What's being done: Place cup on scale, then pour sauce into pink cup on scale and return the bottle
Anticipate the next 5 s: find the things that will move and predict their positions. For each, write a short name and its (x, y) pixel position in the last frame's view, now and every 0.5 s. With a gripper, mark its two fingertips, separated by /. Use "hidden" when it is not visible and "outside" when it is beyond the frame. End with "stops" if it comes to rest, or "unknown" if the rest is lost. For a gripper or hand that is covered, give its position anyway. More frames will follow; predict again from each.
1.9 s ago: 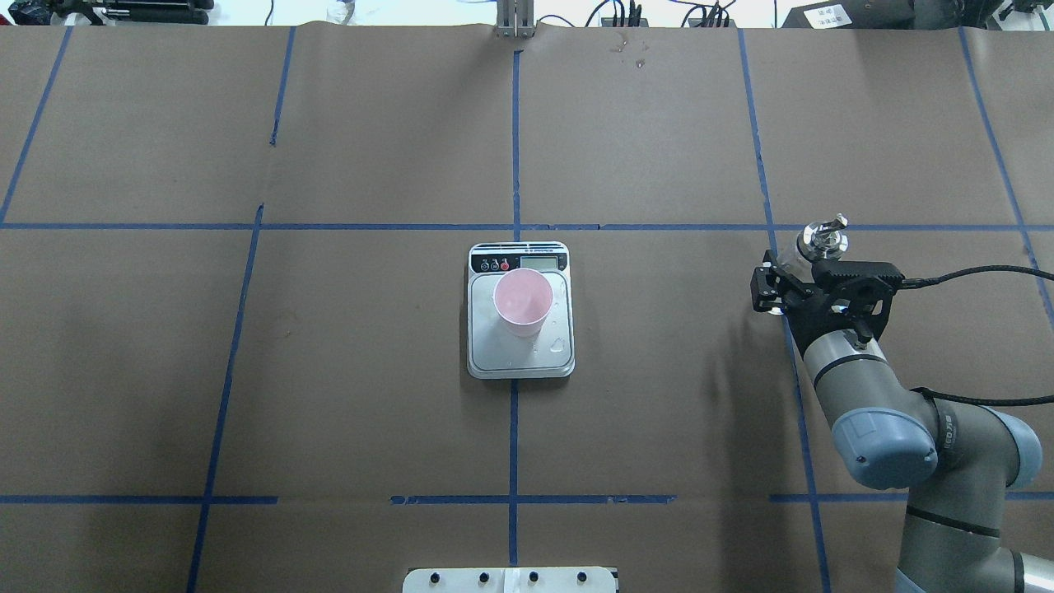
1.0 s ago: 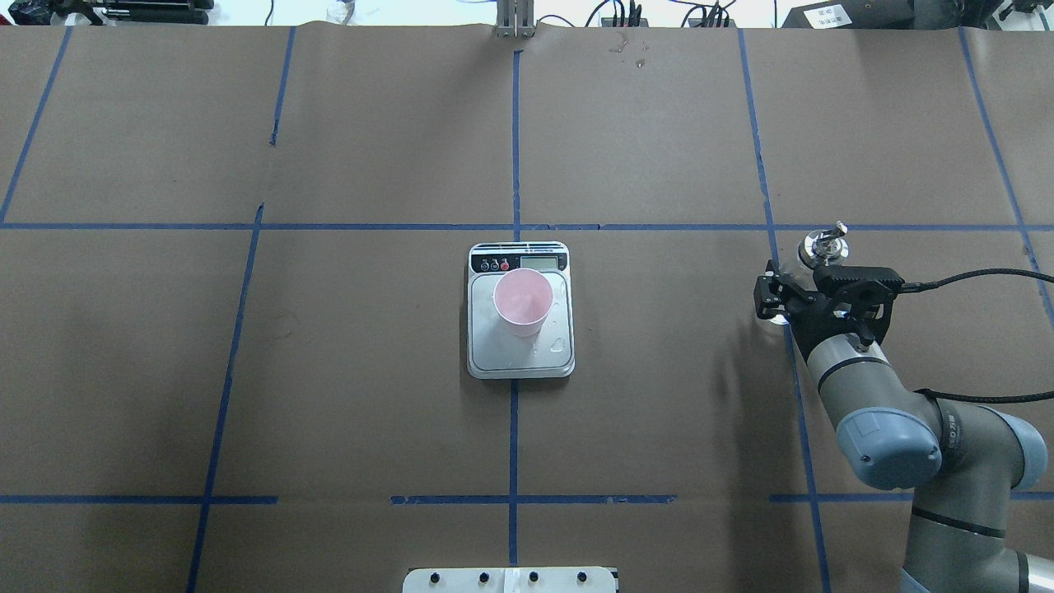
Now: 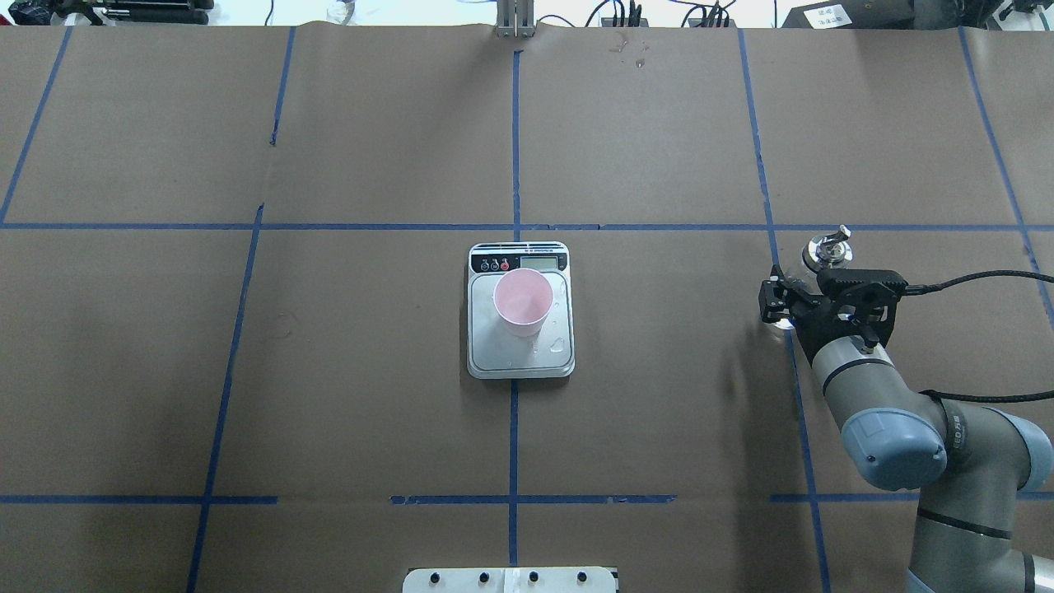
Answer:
robot's right gripper: (777, 268)/(822, 269) (777, 268)/(822, 269) (778, 268)/(823, 269) (776, 269)/(826, 270) (771, 271)/(836, 272) (773, 292)/(837, 291) (784, 333)/(849, 328) (839, 370)/(909, 361) (890, 373)/(971, 363) (944, 341)/(1035, 327) (1012, 300)/outside

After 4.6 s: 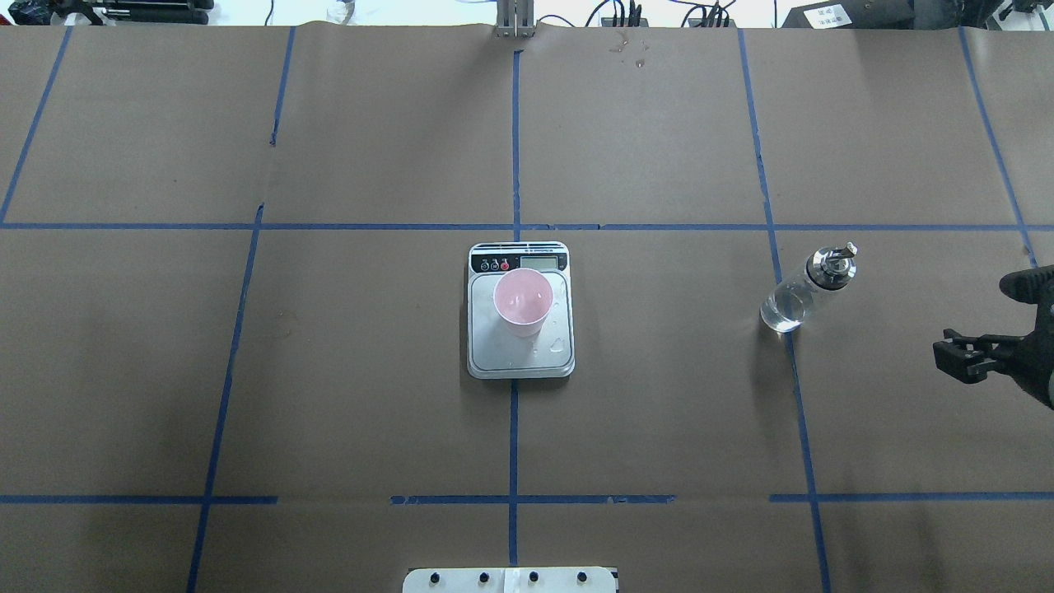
robot's right gripper: (951, 336)/(1044, 320) (1032, 290)/outside outside outside outside outside outside outside outside stops

